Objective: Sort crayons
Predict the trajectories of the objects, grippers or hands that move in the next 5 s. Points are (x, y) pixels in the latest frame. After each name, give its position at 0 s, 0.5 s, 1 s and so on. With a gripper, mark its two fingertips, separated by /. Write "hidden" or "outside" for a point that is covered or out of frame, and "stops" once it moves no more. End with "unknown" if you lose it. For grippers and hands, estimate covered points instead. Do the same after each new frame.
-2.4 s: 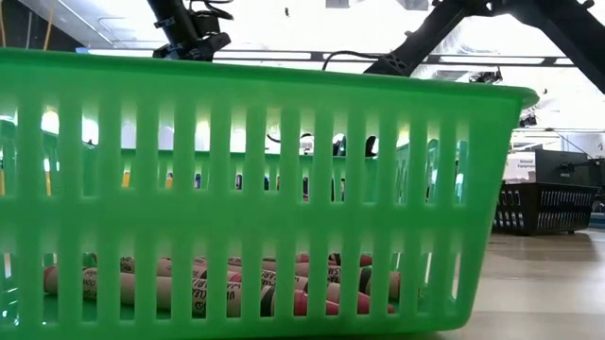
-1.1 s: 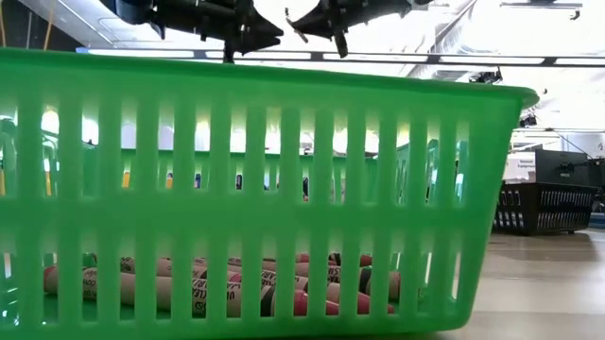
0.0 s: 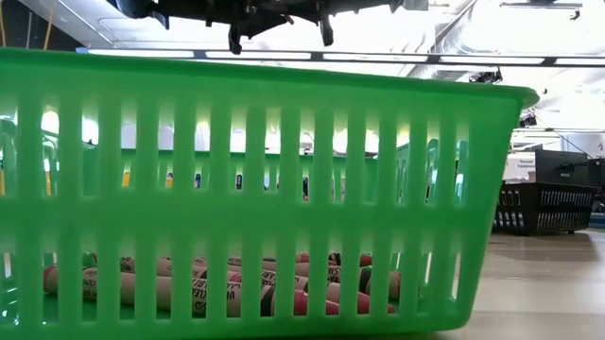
reddish-brown crayon: (287, 18) (281, 16) (260, 25) hidden hidden hidden hidden hidden hidden hidden hidden
left gripper: (288, 19)/(289, 13) (283, 19)/(283, 14) (239, 42)/(243, 38) (141, 95)/(148, 91) (159, 104)/(172, 99) (176, 114)/(195, 106) (228, 107)/(244, 98) (252, 102)/(266, 91) (243, 118)/(259, 109) (235, 144)/(251, 136) (234, 172)/(250, 167)
right gripper: (282, 11)/(285, 17) (297, 6)/(302, 15) (357, 7)/(364, 21) (389, 11)/(396, 24) (389, 11)/(396, 24) (389, 12)/(396, 25) (380, 35)/(388, 47) (364, 109)/(376, 118) (351, 166)/(366, 172) (340, 196)/(356, 200) (343, 198)/(359, 202)

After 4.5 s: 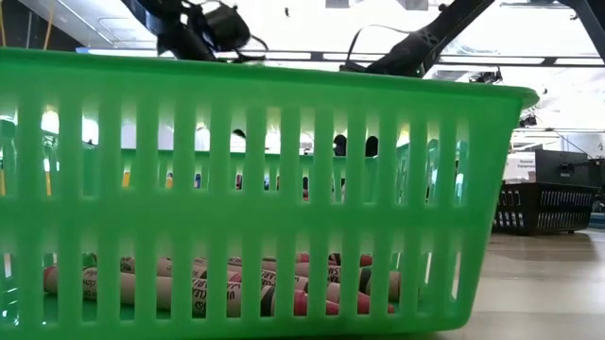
left gripper: (235, 144)/(251, 136) (234, 172)/(250, 167) (233, 200)/(249, 197) (235, 216)/(243, 213) (237, 205)/(241, 202) (254, 164)/(258, 161) (281, 110)/(284, 107) (303, 68)/(306, 64) (303, 68)/(306, 64) (302, 70)/(306, 64) (297, 76)/(305, 66)
right gripper: (340, 196)/(356, 200) (343, 198)/(359, 202) (345, 199)/(361, 203) (345, 199)/(361, 203) (348, 178)/(363, 184) (337, 136)/(350, 147) (317, 90)/(326, 106) (300, 54)/(306, 72) (298, 55)/(303, 67) (305, 64)/(308, 70) (351, 92)/(355, 96)

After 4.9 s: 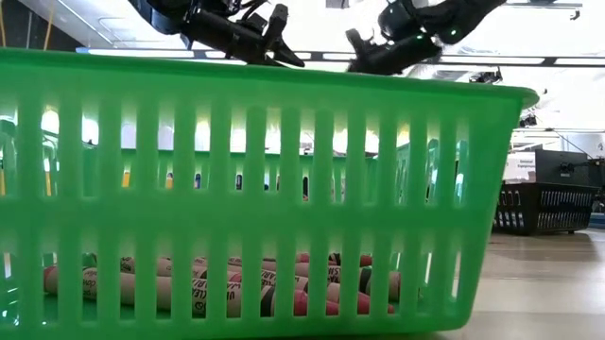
left gripper: (298, 75)/(305, 65) (295, 79)/(303, 70) (292, 84)/(300, 74) (285, 93)/(295, 83) (261, 121)/(274, 111) (243, 135)/(258, 126) (241, 118)/(255, 110) (238, 102)/(252, 94) stops
right gripper: (337, 86)/(341, 91) (406, 114)/(411, 117) (464, 138)/(472, 139) (473, 141)/(490, 141) (426, 142)/(443, 145) (353, 158)/(369, 165) (343, 180)/(358, 185) (332, 201)/(347, 205) (330, 208)/(343, 211) (328, 215)/(340, 217) (329, 217)/(334, 219)

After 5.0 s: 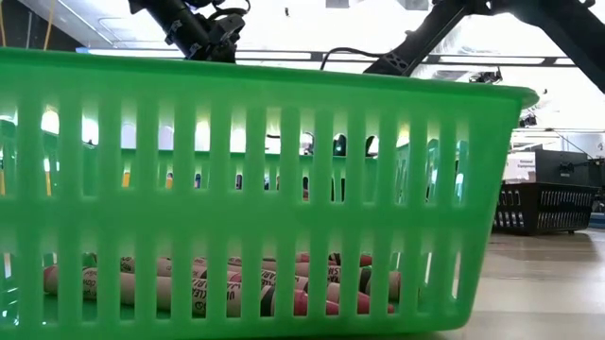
red crayon: hidden hidden hidden (295, 73) (293, 58) (291, 55) hidden hidden hidden hidden hidden
left gripper: (238, 102)/(252, 94) (238, 102)/(252, 94) (269, 69)/(278, 60) (278, 43)/(285, 37) (280, 48)/(287, 41) (287, 51)/(291, 46) (279, 59)/(282, 55) (259, 70)/(263, 67) (155, 109)/(161, 106) (106, 144)/(112, 142) (96, 151)/(121, 148)
right gripper: (329, 217)/(334, 219) (328, 178)/(333, 180) (306, 86)/(309, 91) (293, 70)/(297, 76) (289, 55)/(293, 61) (288, 51)/(292, 57) (304, 64)/(310, 71) (333, 86)/(341, 95) (339, 93)/(349, 102) stops

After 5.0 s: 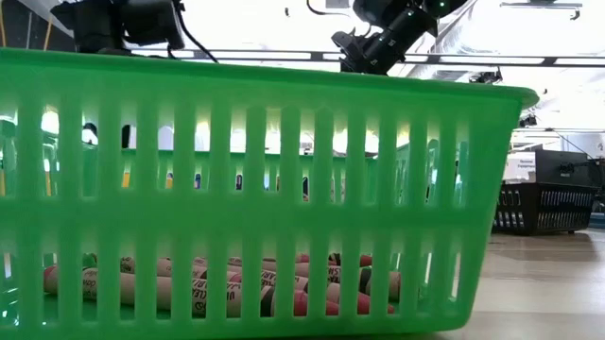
left gripper: (96, 151)/(121, 148) (136, 139)/(157, 133) (175, 126)/(193, 117) (191, 121)/(208, 110) (191, 121)/(208, 110) (191, 121)/(208, 110) (191, 121)/(208, 110) (193, 118)/(210, 108) stops
right gripper: (335, 94)/(345, 103) (326, 136)/(340, 143) (318, 179)/(334, 184) (315, 207)/(332, 210) (319, 215)/(329, 217) (329, 189)/(335, 192) (334, 171)/(339, 174) (324, 179)/(334, 183) (320, 195)/(333, 199) (324, 213)/(334, 215) (330, 202)/(339, 204)

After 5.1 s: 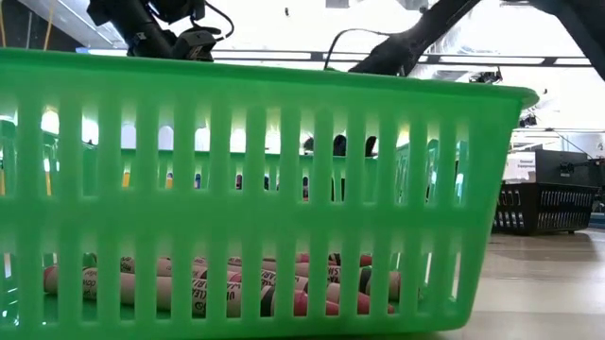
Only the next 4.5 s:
pink-capped marker: hidden hidden hidden (228, 8) (260, 106) (217, 239) (190, 269) (181, 270) stops
left gripper: (194, 116)/(211, 106) (187, 120)/(204, 110) (180, 117)/(199, 107) (173, 111)/(193, 102) (130, 117)/(152, 113) (130, 108)/(151, 104) (206, 140)/(226, 133) (268, 178)/(287, 171) (279, 205)/(298, 201) (280, 218)/(297, 215)
right gripper: (331, 198)/(340, 200) (329, 129)/(342, 131) (284, 64)/(296, 74) (227, 0)/(238, 20) (255, 95)/(270, 114) (238, 62)/(296, 122) (339, 97)/(390, 130) (429, 122)/(457, 128) (434, 106)/(452, 112) (424, 108)/(447, 113)

